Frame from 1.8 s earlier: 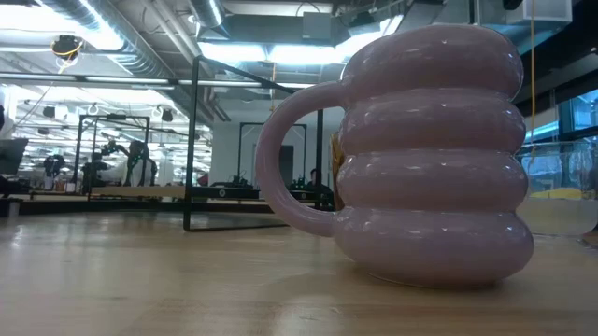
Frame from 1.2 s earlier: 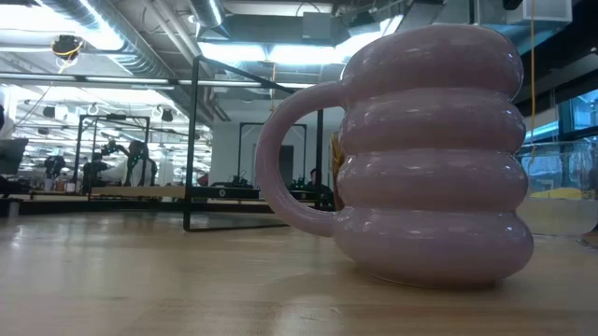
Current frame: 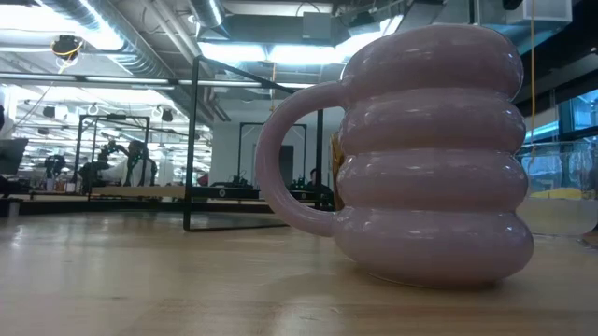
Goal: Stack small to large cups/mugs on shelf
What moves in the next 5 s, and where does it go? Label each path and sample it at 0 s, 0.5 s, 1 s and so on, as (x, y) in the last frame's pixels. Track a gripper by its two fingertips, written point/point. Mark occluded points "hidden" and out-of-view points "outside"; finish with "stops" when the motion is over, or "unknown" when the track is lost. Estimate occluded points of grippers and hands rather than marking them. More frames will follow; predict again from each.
robot's right gripper: outside outside outside outside outside outside outside outside outside outside/(412, 5) (367, 73)/(374, 77)

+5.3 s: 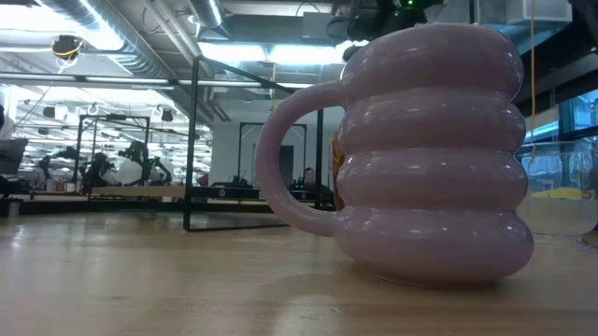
robot's right gripper: (354, 108)/(361, 112) (357, 118)/(364, 121) (349, 134)/(358, 137) (342, 132)/(351, 135) outside/(316, 7) outside outside outside outside outside outside

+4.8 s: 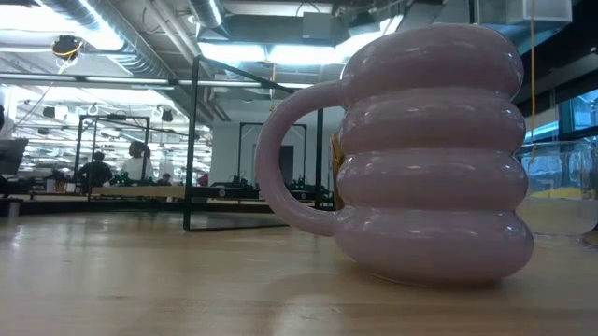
amber textured glass: (359, 170) (359, 170) (359, 170) (359, 170) (359, 170) (359, 170) (359, 170) (359, 170) (350, 165) (318, 138) (275, 99)
robot's right gripper: outside outside outside (344, 85)/(351, 91) (357, 104)/(364, 110) (355, 117)/(366, 126) (349, 130)/(361, 139) (350, 144)/(361, 151) (346, 145)/(346, 146) (323, 99)/(323, 100) (286, 71)/(286, 72)

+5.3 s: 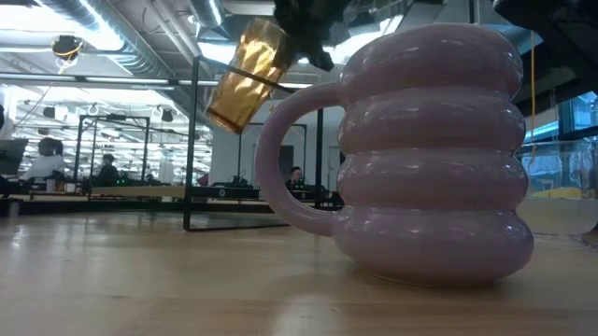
amber textured glass: (249, 76) (234, 72) (219, 69) (209, 75) (224, 110) (239, 126) (241, 129) (237, 129) (246, 128) (244, 126) (242, 124)
robot's right gripper: (271, 62)/(271, 63) (267, 54)/(267, 55) (275, 66)/(275, 67) (235, 66)/(235, 67) (256, 100)/(256, 101) (263, 102)/(265, 104) (255, 97)/(258, 100) (247, 89)/(252, 95) (255, 93)/(259, 97) (247, 84)/(250, 90) (248, 71)/(251, 76)

